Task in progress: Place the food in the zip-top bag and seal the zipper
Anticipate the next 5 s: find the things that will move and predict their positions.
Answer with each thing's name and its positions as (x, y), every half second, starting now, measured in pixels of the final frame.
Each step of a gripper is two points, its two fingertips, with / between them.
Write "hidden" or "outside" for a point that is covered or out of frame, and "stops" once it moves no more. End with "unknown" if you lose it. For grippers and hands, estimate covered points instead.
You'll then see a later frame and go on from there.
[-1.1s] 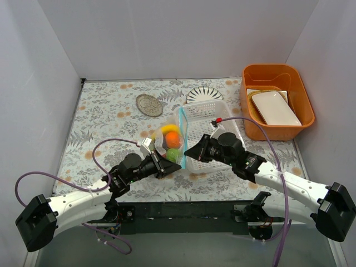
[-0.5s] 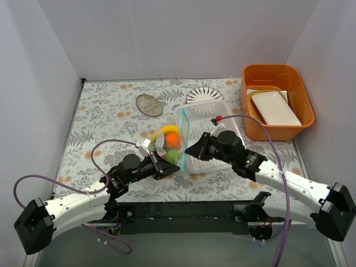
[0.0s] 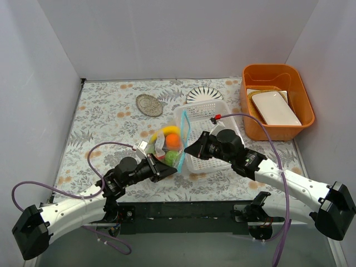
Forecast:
robot's left gripper: (177, 170)/(177, 170) (175, 171)/(175, 171) (172, 171)/(173, 171) (171, 172)/(172, 172) (170, 173)/(171, 172) (170, 173)/(170, 172) (169, 172)/(169, 172) (164, 176)/(170, 169) (149, 161)/(162, 151) (143, 150)/(161, 141) (133, 127)/(149, 117)
robot's right gripper: (186, 149)/(186, 149) (187, 147)/(187, 147) (187, 140)/(187, 140) (187, 133)/(187, 134) (187, 125)/(188, 125) (187, 117)/(187, 117) (186, 113)/(187, 114) (186, 98)/(192, 99) (210, 109)/(220, 109) (213, 136)/(223, 135) (214, 141)/(224, 139)

